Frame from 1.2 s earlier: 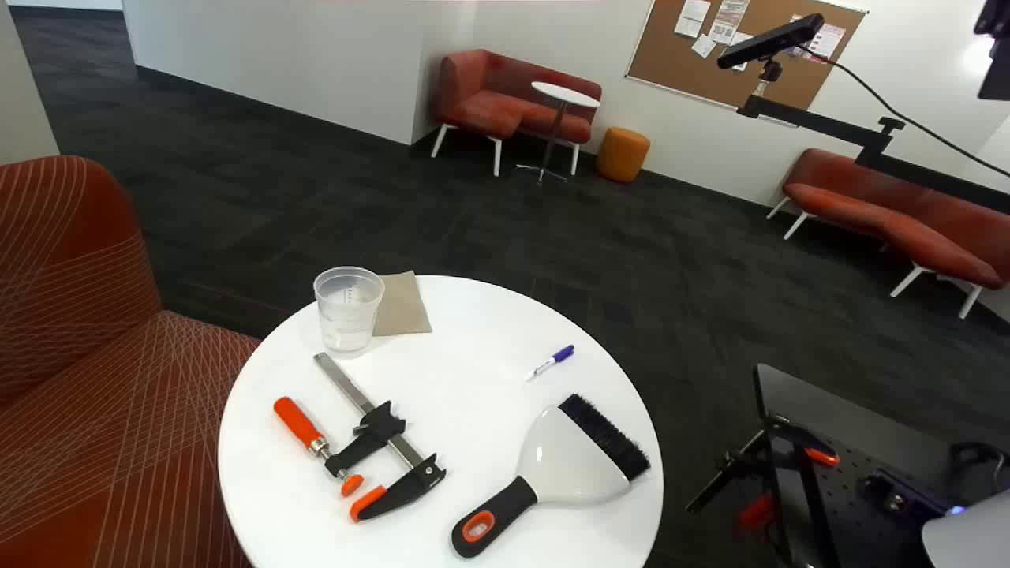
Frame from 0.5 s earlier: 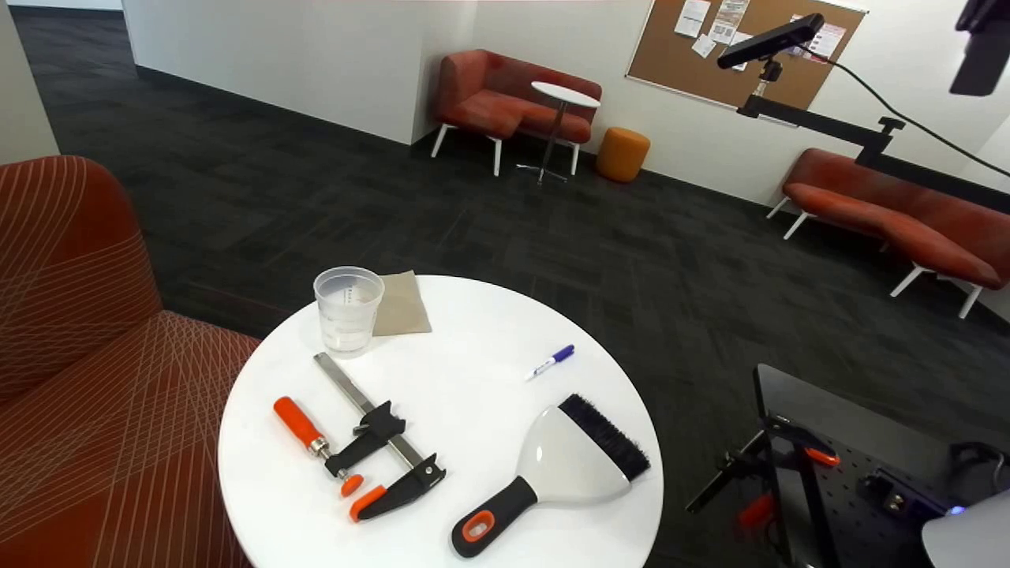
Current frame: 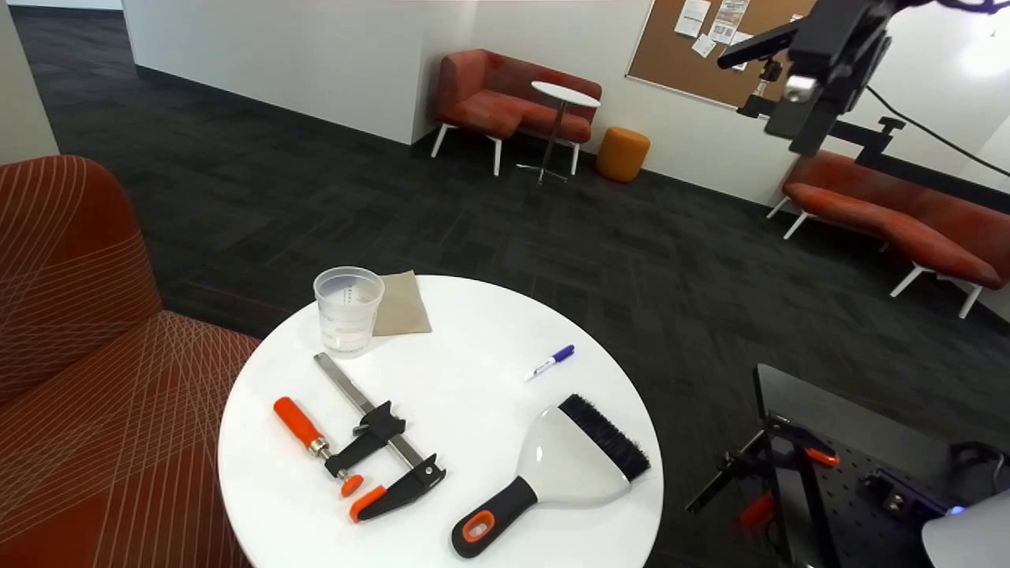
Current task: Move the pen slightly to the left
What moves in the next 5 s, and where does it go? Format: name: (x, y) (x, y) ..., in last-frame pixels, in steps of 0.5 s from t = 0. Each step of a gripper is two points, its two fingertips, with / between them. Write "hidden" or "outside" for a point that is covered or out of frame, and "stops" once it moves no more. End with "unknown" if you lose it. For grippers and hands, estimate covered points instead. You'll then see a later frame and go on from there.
white pen with purple cap: (549, 363) (549, 363) (549, 363) (549, 363) (549, 363) (549, 363) (549, 363) (549, 363) (549, 363) (547, 360) (537, 344)
gripper: (797, 150)/(779, 133) (704, 217)/(649, 201) (683, 256)/(620, 241) (678, 264)/(614, 247) (631, 298)/(574, 274) (596, 323)/(548, 296) (581, 345)/(538, 316) (582, 361)/(541, 332) (581, 369)/(541, 339) (568, 370)/(541, 350) (552, 360)/(547, 356)

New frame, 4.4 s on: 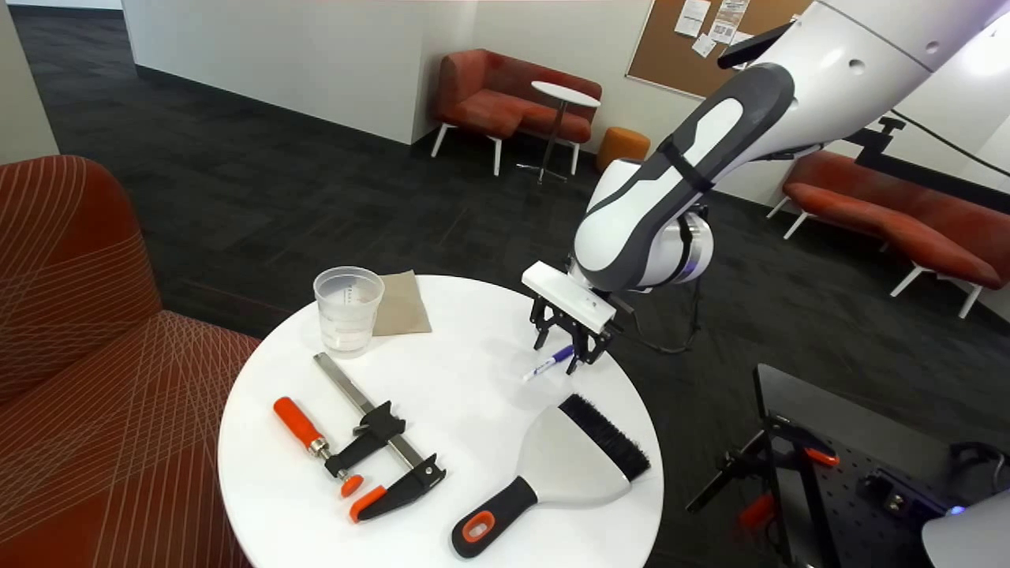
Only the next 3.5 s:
white pen with purple cap: (549, 363) (539, 347) (528, 331) (501, 320) (461, 312) (437, 338) (426, 365) (425, 371)
gripper: (571, 370)/(540, 347) (554, 361)/(546, 355) (543, 346)/(537, 341) (508, 299)/(502, 294) (471, 303)/(465, 298) (445, 333)/(438, 329) (445, 352)/(426, 341) (459, 354)/(413, 327)

